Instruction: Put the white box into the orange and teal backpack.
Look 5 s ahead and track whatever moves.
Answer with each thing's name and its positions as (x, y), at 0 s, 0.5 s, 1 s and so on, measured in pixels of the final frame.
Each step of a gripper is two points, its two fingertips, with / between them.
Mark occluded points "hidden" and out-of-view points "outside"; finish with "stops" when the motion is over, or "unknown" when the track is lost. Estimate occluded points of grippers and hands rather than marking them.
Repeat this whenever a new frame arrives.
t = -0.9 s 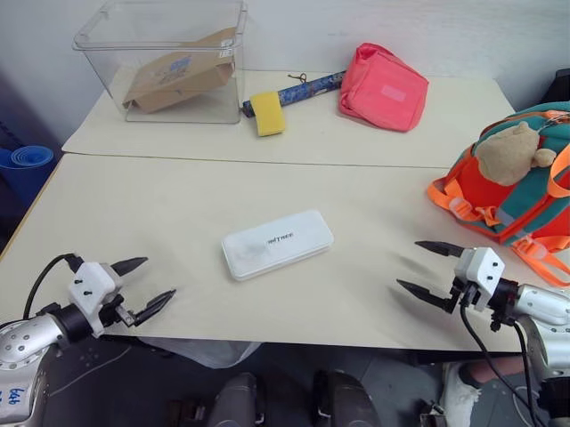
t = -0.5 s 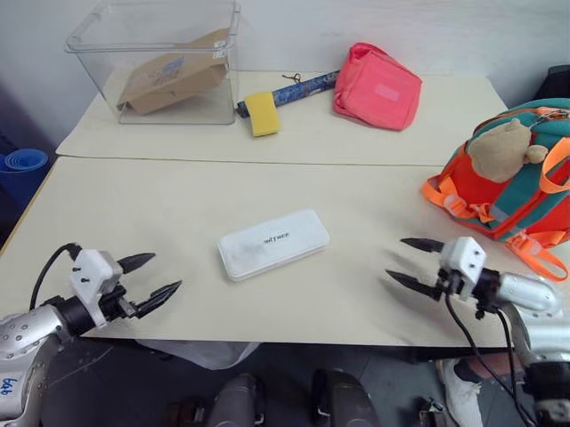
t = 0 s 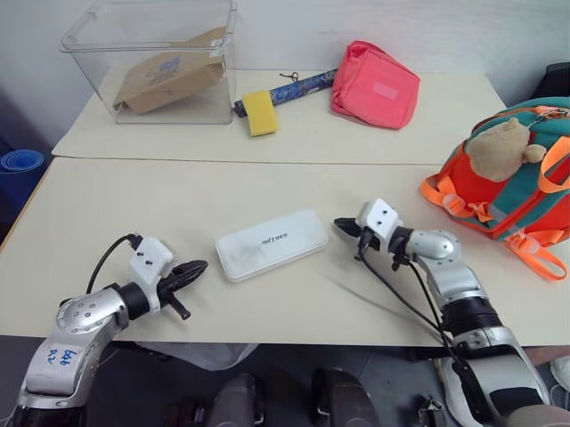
white plastic box: (274, 245) (284, 258) (307, 269) (310, 269) (297, 265) (300, 265) (312, 275) (300, 272) (252, 254) (220, 205) (277, 190)
orange and teal backpack: (524, 181) (524, 181) (524, 181) (524, 181) (524, 181) (524, 181) (524, 181) (514, 177) (461, 205) (414, 232) (415, 228)
beige plush keychain: (509, 154) (509, 154) (509, 154) (509, 154) (521, 158) (521, 158) (510, 153) (476, 135) (412, 185) (362, 241) (377, 245)
left gripper: (207, 262)/(208, 264) (225, 256)/(226, 259) (236, 265)/(241, 272) (253, 258)/(250, 260) (281, 254)/(275, 258) (284, 265)/(280, 268) (288, 285)/(284, 280) (275, 284)/(272, 278) (232, 268)/(230, 262) (204, 225)/(201, 220) (254, 209)/(250, 201)
right gripper: (334, 221)/(334, 222) (339, 254)/(339, 256) (374, 270)/(374, 271) (371, 264)/(371, 266) (354, 265)/(354, 268) (404, 265)/(397, 276) (521, 234)/(496, 249) (494, 175)/(463, 195) (445, 203)/(419, 240) (414, 243)/(396, 294) (416, 235)/(400, 282)

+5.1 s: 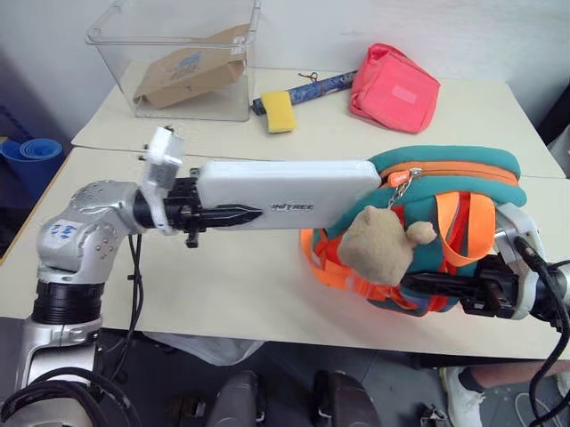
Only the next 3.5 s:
orange and teal backpack: (414, 227) (416, 218) (402, 212) (409, 207) (409, 205) (413, 210) (414, 214) (415, 217)
beige plush keychain: (379, 246) (367, 227) (350, 225) (351, 209) (320, 170) (289, 166) (294, 197) (297, 222)
left gripper: (264, 212)/(260, 204) (388, 189)/(382, 178) (343, 206)/(359, 166) (334, 232)/(335, 185) (305, 181)/(302, 156) (264, 182)/(258, 162) (234, 246)/(228, 217) (211, 298)/(203, 261)
right gripper: (415, 233)/(399, 280) (403, 224)/(384, 270) (395, 216)/(377, 262) (389, 209)/(367, 253) (395, 207)/(374, 249) (416, 215)/(394, 258) (451, 236)/(425, 277) (479, 252)/(451, 292)

